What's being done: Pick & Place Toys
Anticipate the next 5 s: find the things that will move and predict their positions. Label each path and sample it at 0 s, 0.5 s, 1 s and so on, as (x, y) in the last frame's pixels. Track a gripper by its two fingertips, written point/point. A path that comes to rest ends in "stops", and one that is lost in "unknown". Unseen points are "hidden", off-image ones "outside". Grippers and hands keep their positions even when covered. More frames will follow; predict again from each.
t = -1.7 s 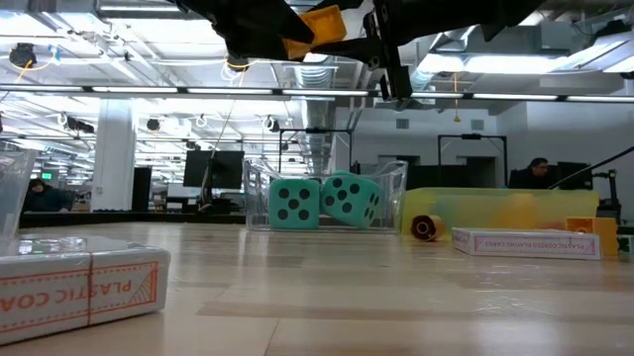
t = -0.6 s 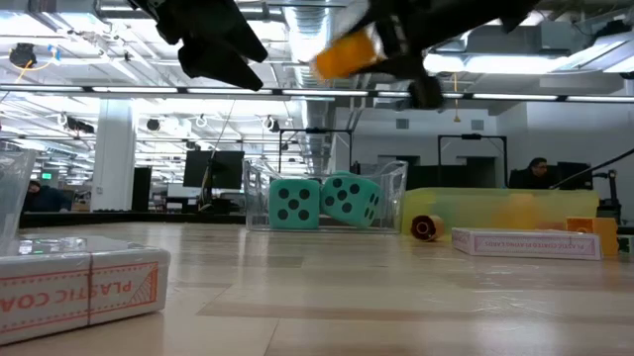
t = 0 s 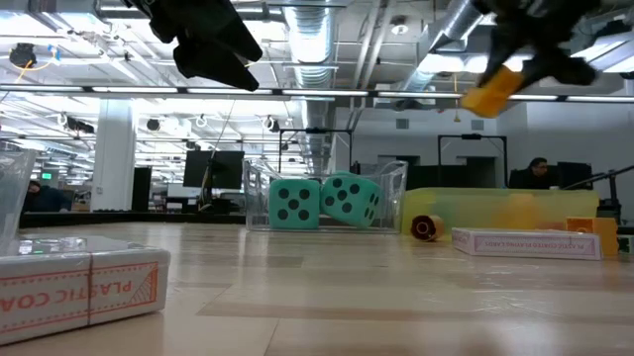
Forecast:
orange toy block: (492, 91) (550, 138) (565, 168) (560, 178) (556, 187) (551, 195) (549, 199) (547, 203) stops
robot's left gripper: (257, 87)/(260, 58) (260, 86)/(269, 63) (263, 87)/(274, 62) (265, 84)/(277, 58) (266, 85)/(278, 60) (266, 85)/(278, 60) (266, 85)/(278, 60) (267, 85)/(280, 59) (267, 85)/(280, 59) (268, 84)/(280, 58) (270, 81)/(283, 54)
robot's right gripper: (478, 91)/(492, 102) (552, 138)/(572, 141) (547, 166)/(567, 168) (544, 182)/(564, 184) (539, 181)/(560, 184) (534, 179)/(562, 182) (518, 171)/(551, 178) (471, 135)/(496, 152) (448, 101)/(469, 129) (457, 139)/(490, 167) (484, 168)/(524, 182)

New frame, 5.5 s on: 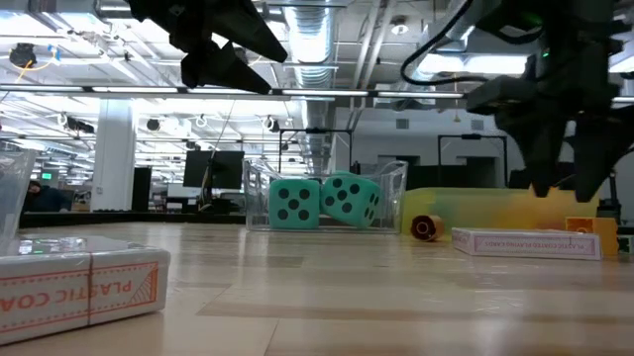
orange toy block: (592, 236) (592, 236) (592, 236) (590, 236) (565, 206) (549, 168) (539, 140) (541, 157) (543, 174) (546, 186) (549, 197)
robot's right gripper: (539, 200)/(578, 205) (564, 219)/(602, 220) (575, 242)/(608, 240) (576, 241)/(595, 240) (559, 222)/(576, 222) (535, 155)/(550, 157) (524, 142)/(538, 143) (525, 163)/(536, 162) (536, 176)/(545, 173) (544, 175)/(555, 171) (544, 175)/(563, 168)

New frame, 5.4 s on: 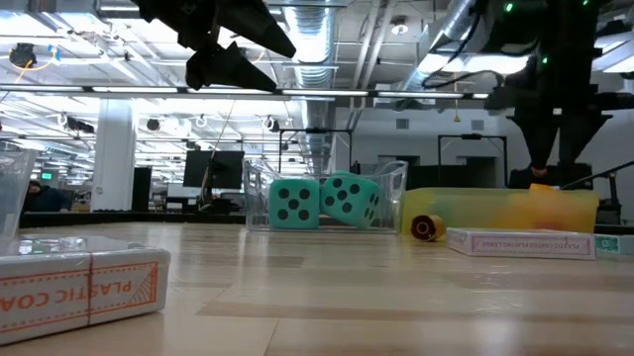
small teal and white box: (615, 244) (615, 244) (615, 244) (615, 244) (615, 244) (615, 244) (612, 241) (569, 217) (525, 192) (481, 168) (478, 170)
robot's right gripper: (536, 171)/(560, 170) (559, 188)/(587, 188) (571, 216)/(612, 211) (593, 238)/outside (592, 257)/outside (595, 258)/outside (575, 248)/(612, 252) (509, 205)/(539, 213) (464, 173)/(489, 179) (459, 170)/(482, 175) (457, 173)/(479, 176)

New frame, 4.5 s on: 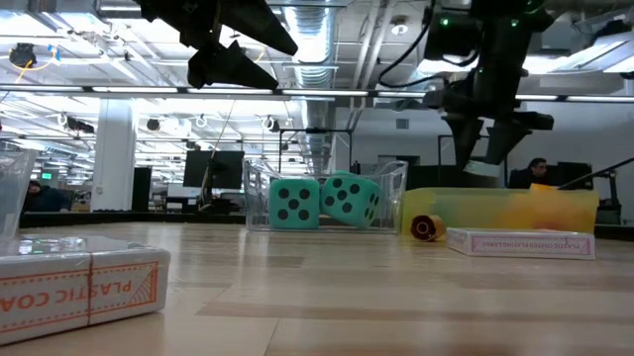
robot's left gripper: (278, 85)/(296, 51) (278, 85)/(296, 51) (278, 85)/(296, 51) (278, 85)/(296, 51) (278, 85)/(296, 51) (278, 85)/(296, 51) (278, 85)/(296, 51) (278, 85)/(296, 51) (275, 80)/(292, 43) (250, 93)/(255, 54) (223, 103)/(217, 65)
robot's right gripper: (459, 170)/(482, 175) (457, 173)/(479, 176) (456, 173)/(478, 176) (453, 172)/(478, 176) (452, 172)/(477, 176) (452, 169)/(477, 174) (475, 141)/(503, 158) outside/(420, 46) outside outside outside

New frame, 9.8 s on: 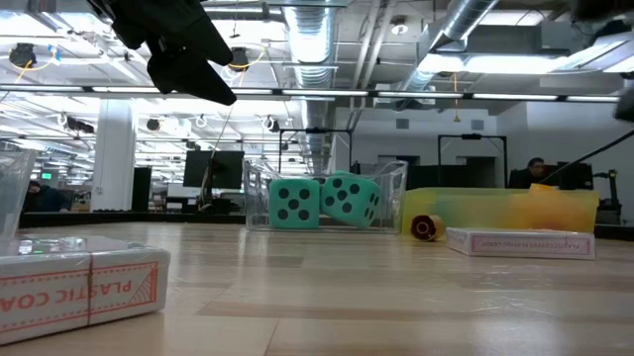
blue toy block: hidden (592, 118) (522, 96) (506, 125) (490, 145) (475, 165) (476, 180) (483, 194) (487, 206) (486, 209) (485, 212)
robot's left gripper: (233, 102)/(229, 64) (234, 102)/(230, 64) (242, 108)/(244, 75) (255, 111)/(266, 80) (277, 96)/(292, 59) (277, 95)/(294, 55) (278, 94)/(295, 54) (278, 95)/(296, 55) (277, 95)/(297, 55) (280, 91)/(299, 50) (280, 92)/(300, 50)
robot's right gripper: outside (597, 155)/(576, 159) (505, 118)/(528, 116) (495, 139)/(518, 132) (475, 143)/(504, 144) (456, 172)/(486, 172) (465, 185)/(488, 180) (485, 203)/(490, 192) (479, 210)/(487, 198) (475, 210)/(487, 198) (472, 208)/(488, 196)

